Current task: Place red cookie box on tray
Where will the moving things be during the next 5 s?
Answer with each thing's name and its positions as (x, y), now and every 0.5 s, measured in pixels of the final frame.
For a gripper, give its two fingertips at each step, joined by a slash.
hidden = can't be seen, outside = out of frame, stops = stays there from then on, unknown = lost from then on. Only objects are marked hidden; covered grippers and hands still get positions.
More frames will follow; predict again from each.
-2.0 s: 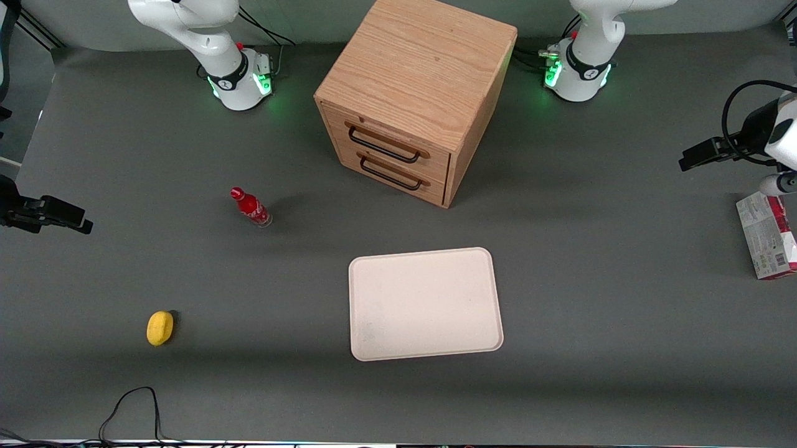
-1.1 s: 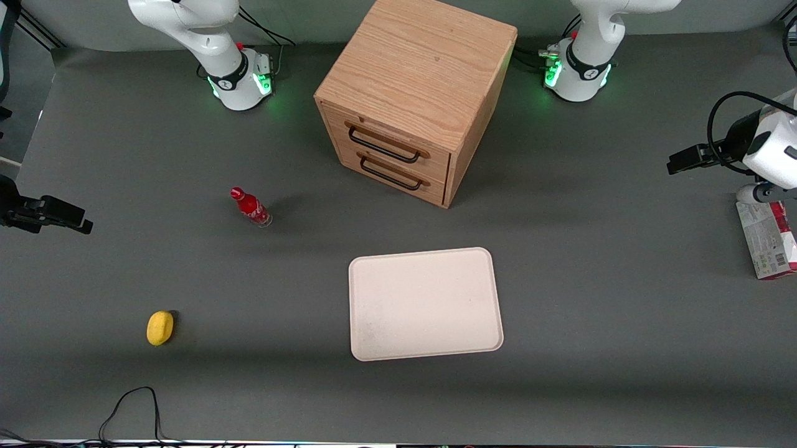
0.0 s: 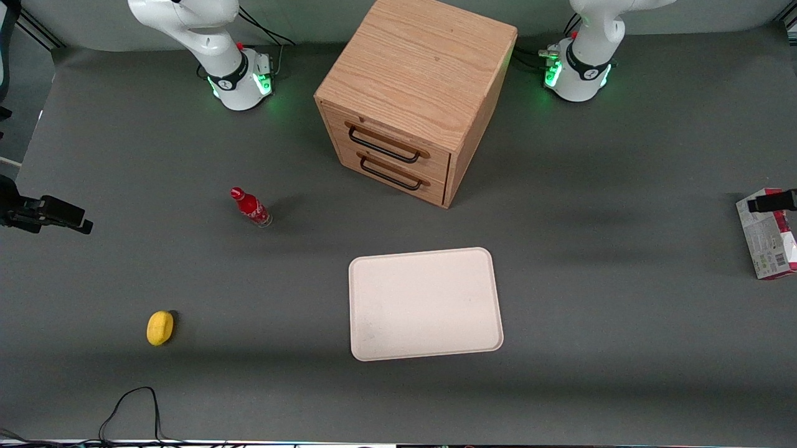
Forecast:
red and white cookie box: (768, 234) (768, 234) (768, 234) (768, 234) (768, 234) (768, 234) (769, 234) (771, 232) (781, 220) (756, 209) (707, 200)
gripper: (751, 207)/outside (791, 221)/outside outside outside (779, 236)/outside (762, 234)/outside (760, 236)/(785, 237) (769, 238)/(771, 238) (774, 230)/(776, 230) (796, 185)/outside (773, 149)/(776, 149)

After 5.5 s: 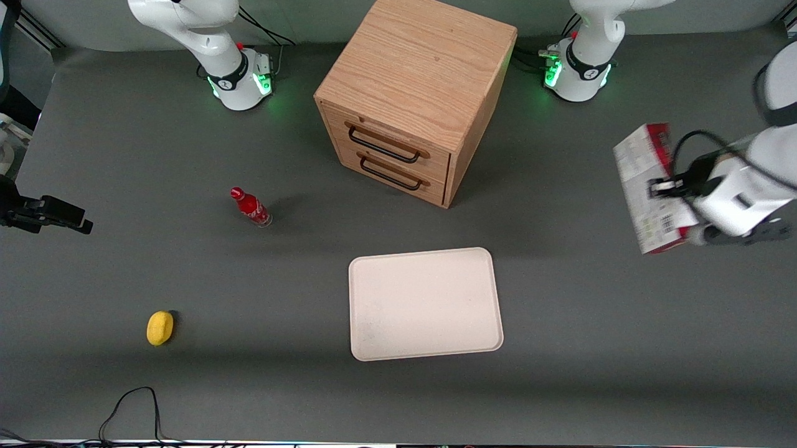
red and white cookie box: (655, 189) (546, 245) (495, 280) (489, 294) (485, 294) stops
gripper: (653, 193)/(656, 192) (539, 255)/(542, 255) (492, 290)/(495, 290) (484, 297)/(486, 297) (480, 296)/(482, 296) (467, 298)/(496, 295) (469, 302)/(505, 298) (529, 274)/(570, 270) (617, 213)/(662, 212) (687, 184)/(738, 179) (679, 179)/(731, 171)

